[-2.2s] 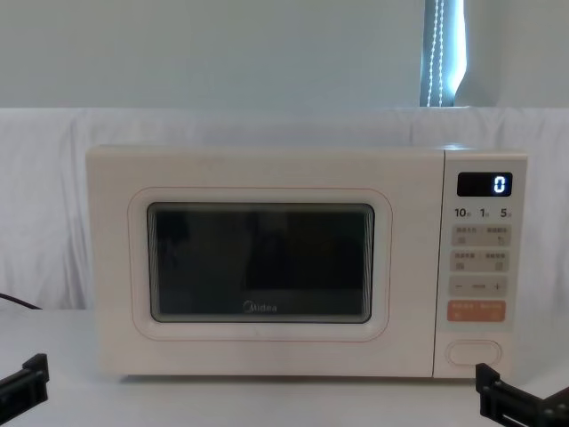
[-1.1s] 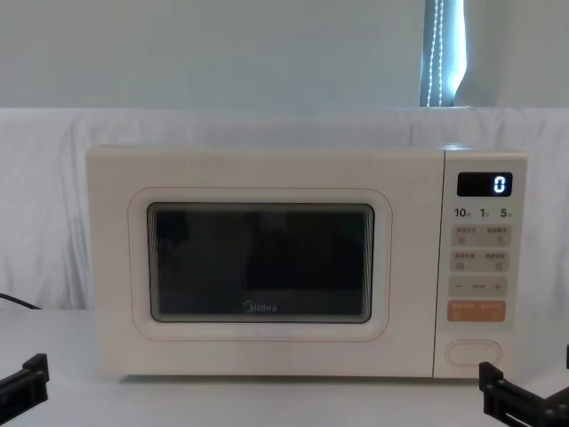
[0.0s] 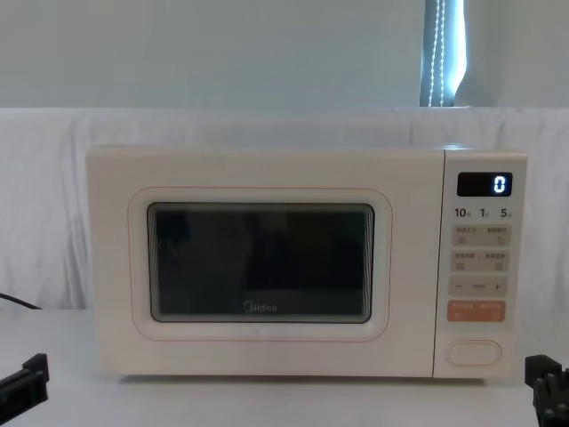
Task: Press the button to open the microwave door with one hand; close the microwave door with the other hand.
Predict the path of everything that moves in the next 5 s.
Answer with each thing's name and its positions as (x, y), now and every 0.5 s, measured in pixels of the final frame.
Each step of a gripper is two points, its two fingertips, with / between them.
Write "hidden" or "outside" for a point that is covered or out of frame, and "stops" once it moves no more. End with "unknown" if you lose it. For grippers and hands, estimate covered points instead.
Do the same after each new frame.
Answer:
right gripper: (530, 368)/(537, 367) (518, 370)/(525, 369) (508, 360)/(514, 359) (501, 350)/(507, 350) (494, 346)/(500, 346) (484, 345)/(491, 345) (477, 349)/(483, 349) (478, 353)/(484, 353) (474, 352)/(480, 352) (472, 349)/(478, 349) (469, 348)/(475, 348)

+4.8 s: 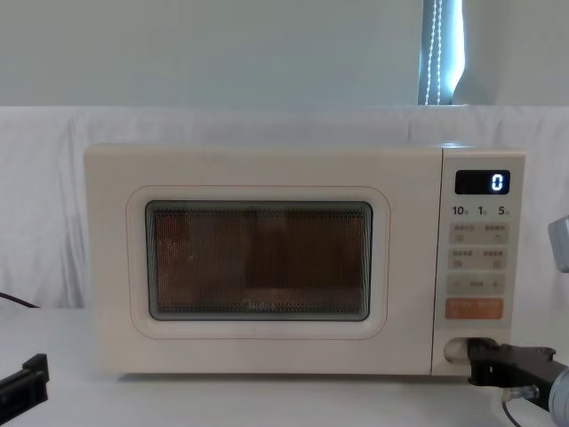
cream microwave door with window: (264, 262) (269, 269) (242, 300) (202, 303) (163, 306) (147, 308) stops
left gripper: (43, 367)/(0, 363) (43, 367)/(0, 363) (43, 367)/(0, 363) (43, 367)/(0, 363) (43, 367)/(0, 363) (43, 367)/(0, 363) (43, 367)/(0, 363) (42, 367)/(0, 363) (34, 367)/(0, 363) (20, 366)/(0, 364) outside
right gripper: (470, 348)/(477, 348) (468, 348)/(474, 348) (469, 348)/(475, 348) (483, 348)/(489, 348) (497, 348)/(503, 348) (509, 358)/(515, 358) (513, 364)/(519, 364) stops

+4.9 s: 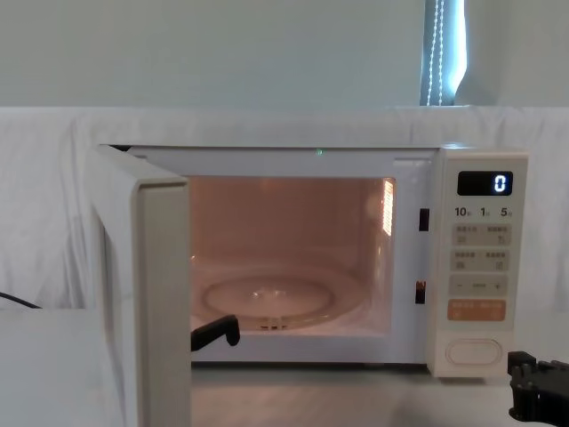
cream microwave door with window: (147, 308) (147, 308) (147, 308) (147, 308) (185, 307) (233, 302) (260, 293) (268, 288) (269, 286) (269, 286) (270, 281)
left gripper: outside outside outside (77, 209)/(71, 208) (130, 200)/(124, 200) (201, 200)/(195, 200) (264, 202)/(257, 202) (302, 190)/(296, 190) (304, 190)/(298, 190) (305, 190)/(299, 190) (313, 188)/(307, 188)

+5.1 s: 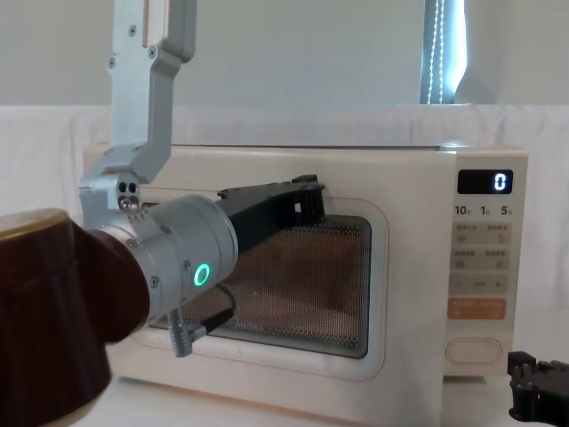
cream microwave door with window: (270, 280) (269, 274) (269, 267) (268, 264) stops
left gripper: (316, 187)/(309, 187) (320, 182)/(313, 182) (324, 178)/(317, 178) (327, 177)/(321, 177) (325, 179)/(318, 179) (322, 181)/(316, 181) (309, 190)/(302, 190) (295, 198)/(289, 198) (249, 225)/(243, 225) (191, 265)/(185, 265) (164, 294)/(158, 294)

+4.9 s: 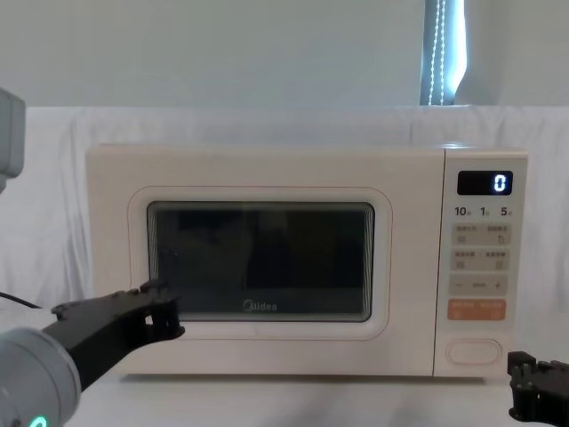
left gripper: (164, 293)/(158, 293) (162, 298)/(156, 298) (159, 304)/(153, 304) (158, 307)/(149, 307) (170, 306)/(140, 307) (192, 305)/(122, 308) (205, 305)/(110, 309) stops
right gripper: (512, 363)/(518, 362) (512, 363)/(518, 362) (512, 363)/(518, 362) (512, 363)/(518, 362) (512, 363)/(518, 362) (512, 363)/(518, 362) (506, 363)/(521, 361) (489, 363)/(534, 358) (476, 365)/(547, 357) (472, 366)/(551, 357) (472, 366)/(551, 357)

